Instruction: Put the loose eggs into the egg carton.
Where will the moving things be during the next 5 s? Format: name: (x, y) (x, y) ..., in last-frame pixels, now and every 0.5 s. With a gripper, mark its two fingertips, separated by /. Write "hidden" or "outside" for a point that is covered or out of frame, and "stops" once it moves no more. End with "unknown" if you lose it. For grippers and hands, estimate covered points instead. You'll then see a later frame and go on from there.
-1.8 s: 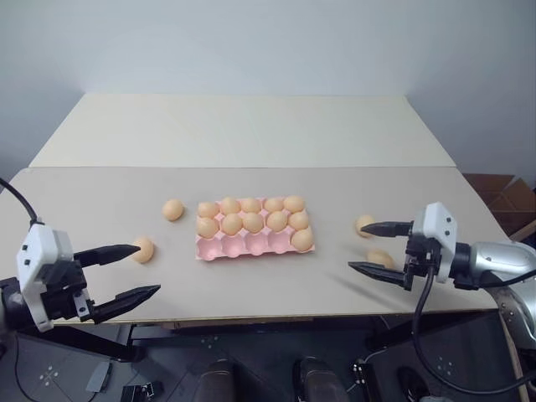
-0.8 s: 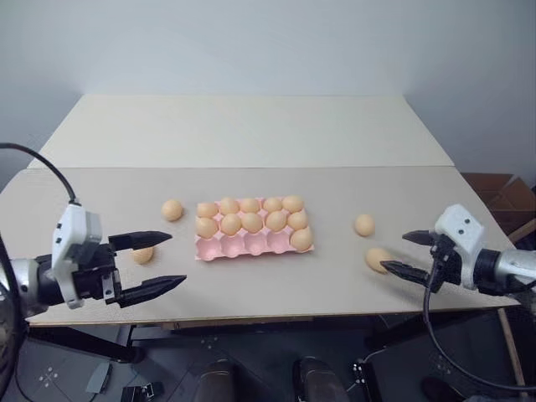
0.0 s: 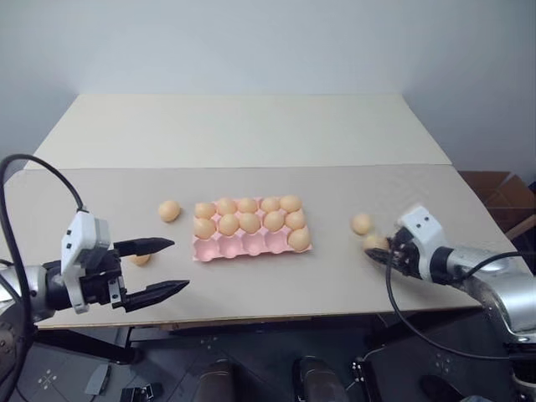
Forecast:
brown egg: (376, 245) (298, 236) (279, 238) stops
brown egg: (362, 224) (362, 224) (362, 224) (361, 223) (360, 223) (337, 222) (292, 222) (258, 232) (250, 243) stops
left gripper: (189, 281)/(175, 242) (185, 280)/(167, 243) (167, 279)/(147, 242) (150, 285)/(130, 249) (154, 279)/(133, 244) (162, 273)/(141, 236) (164, 273)/(143, 236) (165, 273)/(144, 235) (154, 274)/(133, 237) (141, 280)/(116, 247) (147, 266)/(117, 252)
right gripper: (365, 250)/(384, 240) (288, 244)/(306, 228) (306, 239)/(325, 214) (344, 254)/(363, 225) (350, 245)/(371, 225) (326, 230)/(346, 215) (282, 231)/(301, 215) (250, 238)/(269, 224) (288, 245)/(306, 224) (340, 253)/(354, 220) (344, 256)/(357, 221)

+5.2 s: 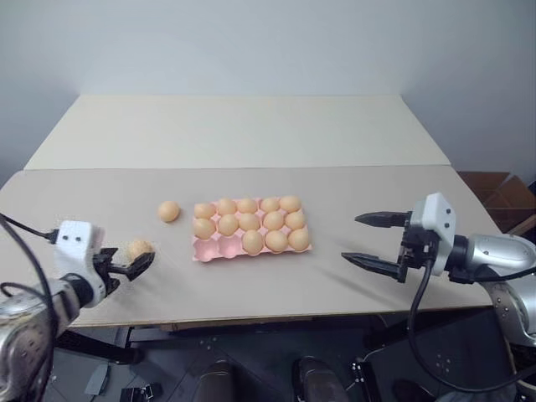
brown egg: (139, 252) (141, 250) (192, 239) (226, 243) (229, 247) stops
brown egg: (168, 211) (170, 211) hidden (171, 210) (168, 211) (173, 209) (173, 209) (173, 209) (179, 215) (189, 228) (200, 242)
left gripper: (154, 253)/(121, 250) (159, 246)/(137, 246) (212, 241)/(191, 229) (234, 241)/(216, 222) (194, 237)/(166, 212) (149, 275)/(122, 248) (167, 219)/(138, 204) (181, 209)/(157, 200) (190, 214)/(168, 204) (194, 224)/(174, 207) (199, 235)/(180, 210)
right gripper: (341, 254)/(354, 219) (337, 255)/(350, 218) (337, 265)/(346, 225) (335, 273)/(343, 231) (335, 271)/(344, 229) (337, 268)/(344, 228) (332, 262)/(341, 223) (329, 259)/(339, 220) (326, 256)/(339, 217) (324, 256)/(338, 217) (322, 256)/(337, 218)

